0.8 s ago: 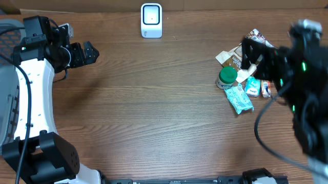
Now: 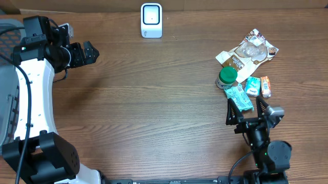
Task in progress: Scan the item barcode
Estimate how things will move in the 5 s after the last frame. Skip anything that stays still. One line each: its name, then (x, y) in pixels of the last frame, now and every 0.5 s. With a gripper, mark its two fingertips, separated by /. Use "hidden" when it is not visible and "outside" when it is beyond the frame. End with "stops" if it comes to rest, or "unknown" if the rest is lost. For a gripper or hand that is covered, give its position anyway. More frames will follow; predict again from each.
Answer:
robot's left gripper: (72, 61)/(95, 54) (71, 61)/(95, 54) (71, 61)/(95, 54) (71, 61)/(95, 54) (72, 61)/(95, 54) (71, 61)/(95, 54) (68, 51)/(96, 46) (54, 65)/(95, 70) (67, 99)/(105, 106) (79, 96)/(112, 101) (79, 102)/(110, 104)
robot's right gripper: (230, 101)/(255, 97) (226, 106)/(250, 102) (219, 111)/(245, 101) stops

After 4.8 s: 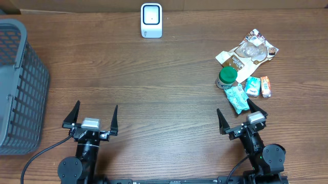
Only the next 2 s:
robot's left gripper: (80, 101)/(111, 105) (84, 103)/(113, 105) (87, 106)/(115, 109) stops

